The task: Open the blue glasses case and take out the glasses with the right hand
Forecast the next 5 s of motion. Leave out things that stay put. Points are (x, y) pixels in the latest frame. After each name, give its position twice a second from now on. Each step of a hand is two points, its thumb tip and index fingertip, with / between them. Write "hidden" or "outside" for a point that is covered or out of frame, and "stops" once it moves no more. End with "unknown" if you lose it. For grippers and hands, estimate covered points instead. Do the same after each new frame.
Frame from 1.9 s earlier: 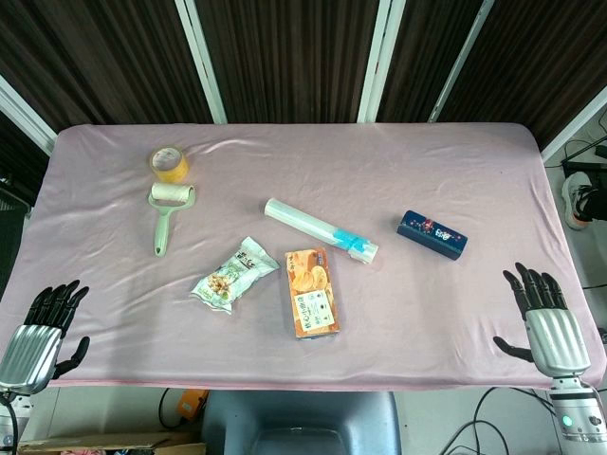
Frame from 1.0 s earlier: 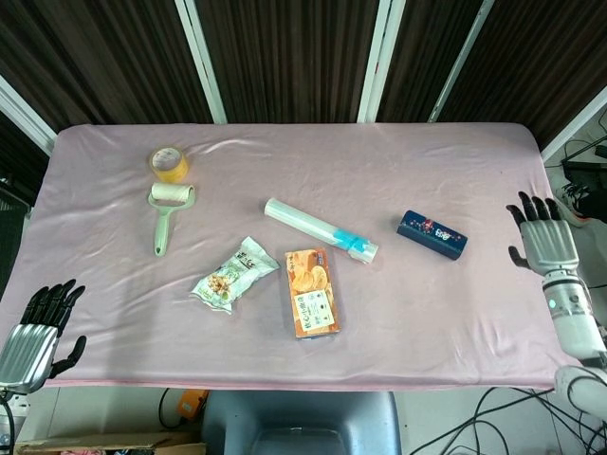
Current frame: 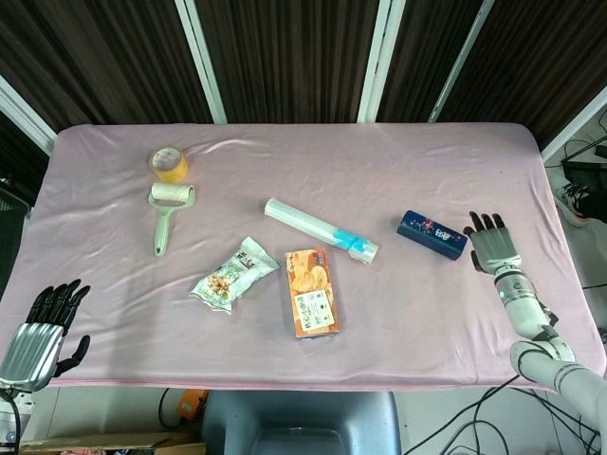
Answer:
blue glasses case: (432, 235) (427, 236) (418, 237) (412, 235) stops
right robot hand: (473, 252)/(466, 231) (463, 262)/(454, 242) (441, 274)/(429, 254) (420, 272)/(408, 253) (428, 270)/(416, 240) (450, 247)/(440, 215) (440, 237)/(431, 209) (433, 237)/(424, 212) stops

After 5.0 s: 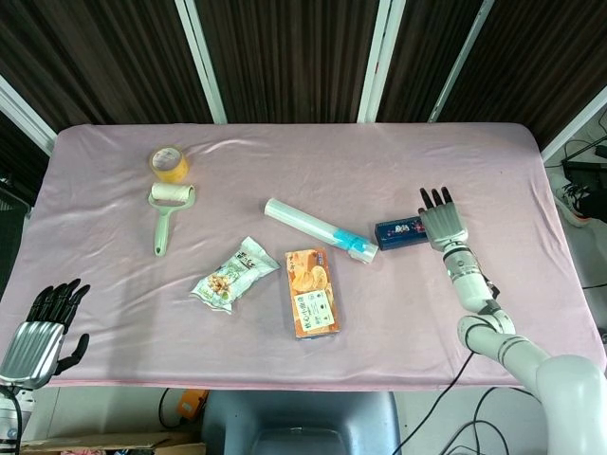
blue glasses case: (409, 232) (409, 233) (409, 233) (409, 233) (409, 233) (408, 231) (406, 226) (403, 222) (403, 222) (400, 223) (399, 246)
wire-frame glasses: hidden hidden hidden hidden hidden (408, 234) (408, 234) (408, 234) (408, 235) (409, 238) (412, 252)
right robot hand: (430, 234)/(420, 211) (425, 222)/(418, 195) (417, 232)/(405, 205) (426, 256)/(414, 234) (431, 260)/(419, 240) (432, 249)/(421, 228) (428, 231)/(419, 207) (417, 225)/(406, 199) (406, 251)/(392, 225) (395, 264)/(381, 241) (421, 296)/(406, 273)

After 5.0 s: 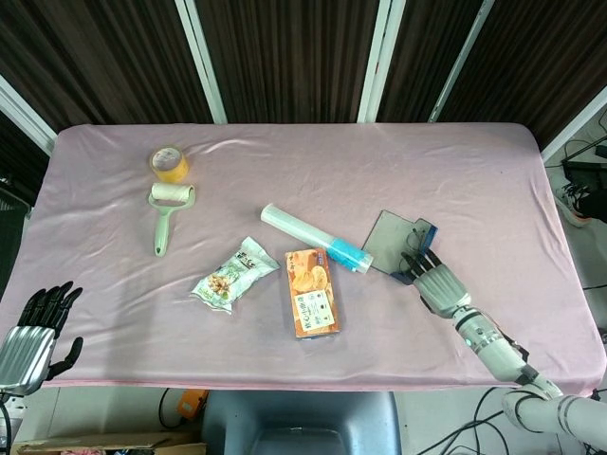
blue glasses case: (399, 246) (419, 267) (437, 272) (455, 272) (460, 268) (460, 268) (461, 271) (458, 269) (444, 267) (430, 271) (449, 253)
wire-frame glasses: (412, 252) (435, 266) (448, 264) (458, 259) (458, 253) (458, 253) (459, 256) (456, 255) (442, 257) (430, 290) (430, 299)
left robot hand: (80, 338)/(81, 289) (85, 339)/(88, 290) (88, 339)/(91, 290) stops
right robot hand: (421, 296)/(406, 273) (457, 314)/(441, 292) (484, 304)/(469, 282) (494, 280)/(482, 257) (485, 258)/(476, 234) (471, 252)/(464, 230) (463, 250)/(458, 231) (458, 247)/(454, 229) (444, 248)/(440, 229) (431, 256)/(424, 234) (450, 234)/(446, 213)

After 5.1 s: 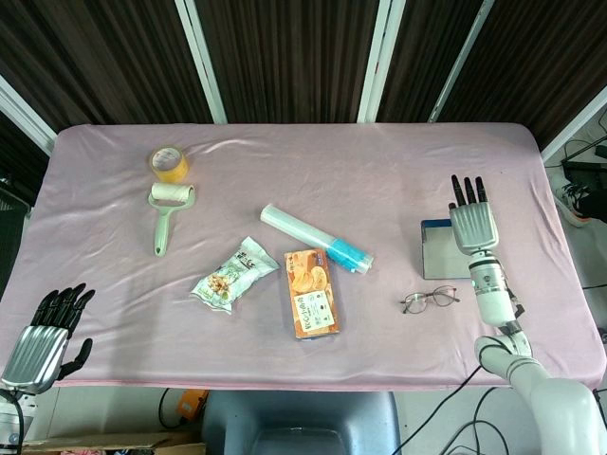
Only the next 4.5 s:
wire-frame glasses: (430, 299) (430, 299) (430, 299) (430, 299) (430, 299) (425, 299) (414, 301) (375, 319) (348, 330) (344, 331)
right robot hand: (455, 228)/(451, 209) (451, 237)/(443, 200) (444, 269)/(433, 240) (447, 302)/(436, 278) (437, 300)/(430, 282) (429, 301)/(422, 285) (417, 302)/(410, 288) (376, 320)/(369, 307) (347, 330)/(338, 318) (348, 327)/(333, 310)

